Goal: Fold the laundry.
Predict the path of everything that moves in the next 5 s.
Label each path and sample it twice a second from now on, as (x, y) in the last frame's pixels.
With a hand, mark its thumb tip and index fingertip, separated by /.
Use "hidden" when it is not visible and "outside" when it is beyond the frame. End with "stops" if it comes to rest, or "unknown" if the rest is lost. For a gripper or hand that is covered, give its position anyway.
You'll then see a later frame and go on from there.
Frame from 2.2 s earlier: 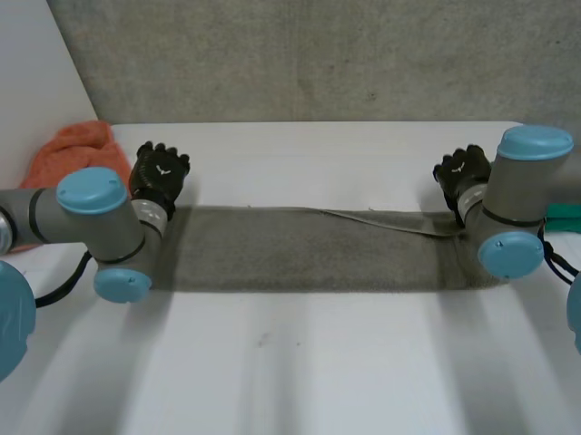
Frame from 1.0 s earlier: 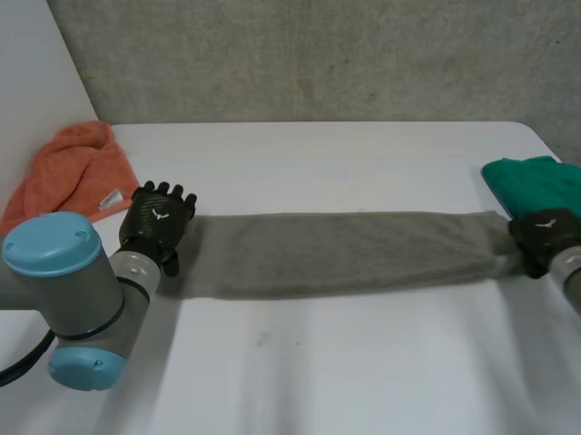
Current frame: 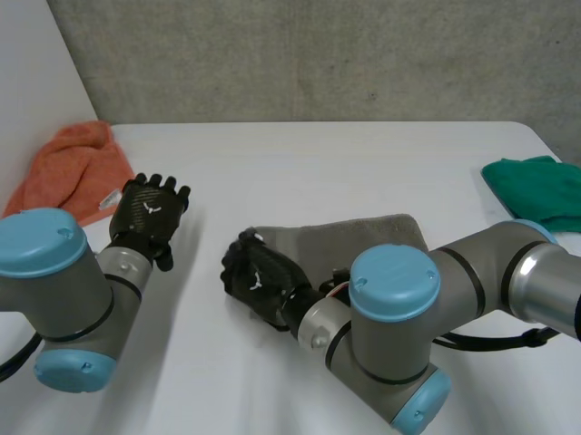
grey towel: (330, 270) (335, 272) (356, 279) (365, 277) (367, 275) (327, 285) (330, 285) (330, 285) (328, 284) (322, 272) (362, 233)
left robot hand: (165, 267)/(186, 188) (202, 240)/(227, 154) (195, 241)/(221, 152) (195, 250)/(221, 161) (192, 247)/(218, 157) (211, 215)/(228, 116) (291, 294)/(314, 209) (275, 292)/(311, 209) (286, 245)/(346, 150) (287, 254)/(349, 159) (286, 258)/(346, 163)
right robot hand: (243, 304)/(225, 279) (402, 305)/(375, 239) (432, 267)/(410, 223) (473, 310)/(450, 250) (467, 266)/(448, 228) (321, 313)/(281, 236) (375, 294)/(351, 219) (388, 294)/(357, 216) (365, 345)/(335, 260) (351, 325)/(325, 258) (391, 258)/(369, 215)

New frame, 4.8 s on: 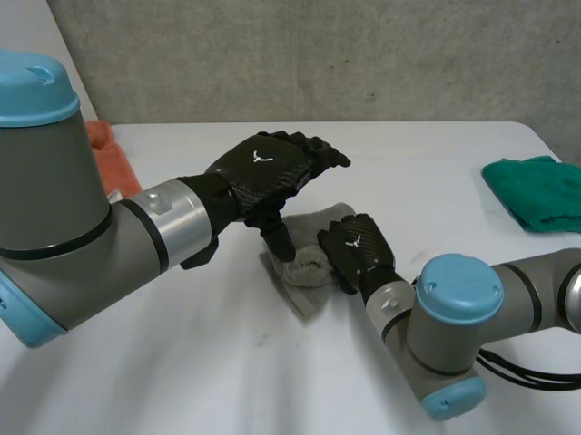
grey towel: (317, 255) (430, 200) (495, 180) (528, 182) (561, 184) stops
orange towel: (71, 186) (71, 186) (71, 186) (71, 186) (71, 186) (71, 186) (71, 186) (71, 186) (71, 186) (71, 185) (111, 203)
left robot hand: (288, 258)/(349, 163) (284, 258)/(343, 163) (280, 251)/(336, 154) (277, 239)/(330, 137) (274, 227)/(323, 121) (79, 192)/(85, 113) (60, 222)/(73, 175) (81, 203)/(93, 142) (86, 222)/(102, 169) (99, 214)/(111, 179) (139, 214)/(154, 177)
right robot hand: (346, 290)/(323, 243) (459, 209)/(439, 173) (519, 169)/(502, 125) (545, 156)/(531, 91) (571, 142)/(559, 58) (380, 260)/(360, 170) (388, 299)/(362, 211) (387, 302)/(358, 215) (395, 299)/(368, 212) (399, 297)/(373, 211) (418, 286)/(393, 202)

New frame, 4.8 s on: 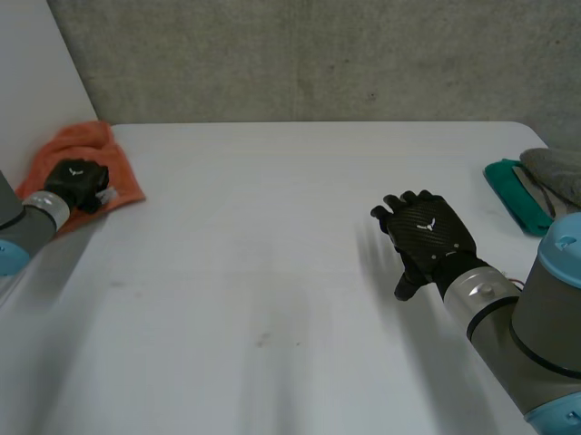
orange towel: (71, 184) (172, 232) (274, 279) (274, 279) (271, 279) (275, 260) (279, 240) (282, 225) stops
left robot hand: (94, 208)/(105, 182) (207, 225)/(228, 169) (320, 242)/(351, 156) (144, 260)/(177, 198) (150, 275)/(184, 214) (139, 265)/(170, 202) (128, 255)/(156, 189) (117, 247)/(140, 181) (115, 242)/(130, 202) (124, 248)/(141, 209) (131, 248)/(145, 218)
right robot hand: (400, 297)/(373, 212) (443, 270)/(423, 187) (487, 243)/(473, 161) (389, 360)/(350, 277) (401, 343)/(380, 290) (415, 306)/(394, 247) (428, 269)/(408, 204) (428, 270)/(405, 198) (400, 262)/(387, 229) (403, 261)/(391, 235) (411, 264)/(398, 238)

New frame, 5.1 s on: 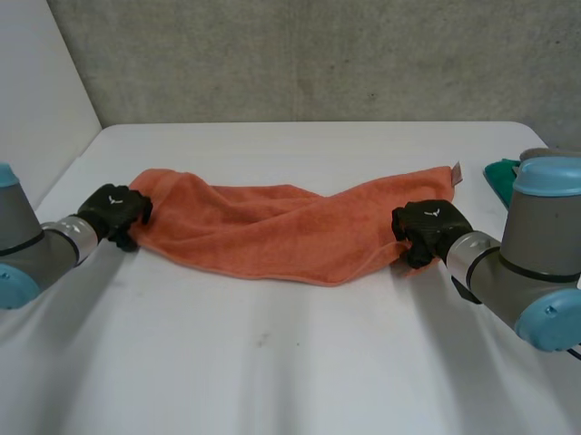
orange towel: (286, 227) (281, 203) (301, 259) (297, 264) (293, 269) (292, 270) (295, 267) (299, 264) (300, 263) (365, 274) (362, 277)
left robot hand: (133, 247)/(145, 220) (93, 175)/(108, 148) (120, 235)/(133, 213) (112, 280)/(133, 256) (104, 325)/(133, 298) (108, 329)/(139, 296) (128, 274)/(154, 227) (148, 218)/(169, 159) (167, 254)/(195, 180) (166, 264)/(195, 185) (149, 244)/(173, 160)
right robot hand: (412, 265)/(399, 238) (467, 216)/(445, 184) (479, 261)/(445, 232) (486, 295)/(448, 264) (493, 329)/(450, 297) (494, 329)/(451, 289) (484, 277)/(450, 221) (475, 225)/(448, 153) (487, 280)/(469, 235) outside (439, 218)/(411, 176)

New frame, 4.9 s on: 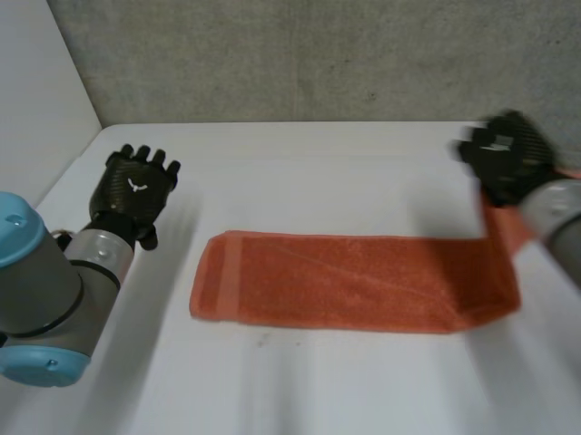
orange towel: (377, 276) (304, 279) (301, 283) (297, 288) (296, 290) (297, 290) (296, 292) (295, 294) (291, 286) (318, 261) (410, 225)
left robot hand: (150, 247)/(176, 163) (143, 235)/(163, 146) (160, 228)/(179, 136) (177, 221)/(196, 126) (212, 245)/(229, 153) (276, 314)/(287, 235) (260, 260)/(289, 170) (253, 230)/(298, 132) (255, 237)/(310, 138) (253, 243)/(306, 145) (249, 242)/(302, 145)
right robot hand: (491, 198)/(465, 156) (232, 295)/(197, 256) (263, 302)/(224, 249) (295, 308)/(251, 242) (323, 307)/(283, 233) (347, 295)/(320, 220) (356, 294)/(326, 211) (346, 319)/(312, 236) (319, 342)/(283, 274) (343, 301)/(314, 249) (437, 253)/(412, 212)

